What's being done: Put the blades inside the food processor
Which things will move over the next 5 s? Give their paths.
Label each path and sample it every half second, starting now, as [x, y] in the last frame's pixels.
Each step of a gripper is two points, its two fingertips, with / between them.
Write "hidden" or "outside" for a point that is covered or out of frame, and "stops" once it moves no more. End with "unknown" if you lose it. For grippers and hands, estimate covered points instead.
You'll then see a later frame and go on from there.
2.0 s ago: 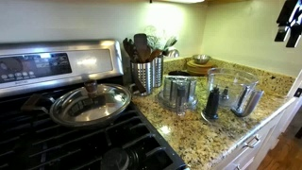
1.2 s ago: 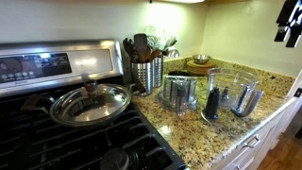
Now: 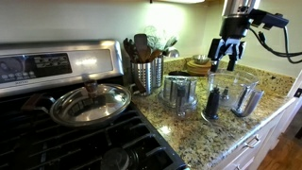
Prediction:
black food processor blade: [212, 104] [212, 104] [212, 104] [212, 104] [212, 104] [212, 104] [212, 104] [209, 103] [214, 91] [222, 73] [225, 59]
gripper: [229, 70]/[214, 72] [229, 73]/[214, 74] [224, 80]/[208, 82] [223, 87]/[205, 91] [224, 90]/[206, 96] [221, 94]/[205, 99] [217, 96]/[209, 98] [214, 95]/[206, 97] [221, 82]/[212, 84] [227, 62]/[218, 64] [233, 46]/[224, 46]

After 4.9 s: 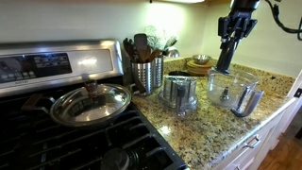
black food processor blade: [225, 59] [226, 59] [227, 60] [231, 63] [232, 69] [232, 73] [230, 76] [229, 79] [229, 82] [229, 84] [229, 86]
gripper: [232, 49]/[223, 49] [233, 45]/[224, 45] [233, 52]/[224, 52] [238, 55]/[229, 56] [238, 62]/[230, 63] [237, 66]/[229, 67] [235, 68]/[226, 69] [234, 70]/[225, 71] [235, 75]/[227, 76] [235, 76]/[227, 77] [235, 80]/[222, 81]

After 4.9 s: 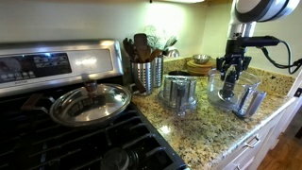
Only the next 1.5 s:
gripper: [235, 79]/[223, 80] [235, 78]/[217, 80] [243, 66]/[225, 71] [249, 56]/[230, 60]

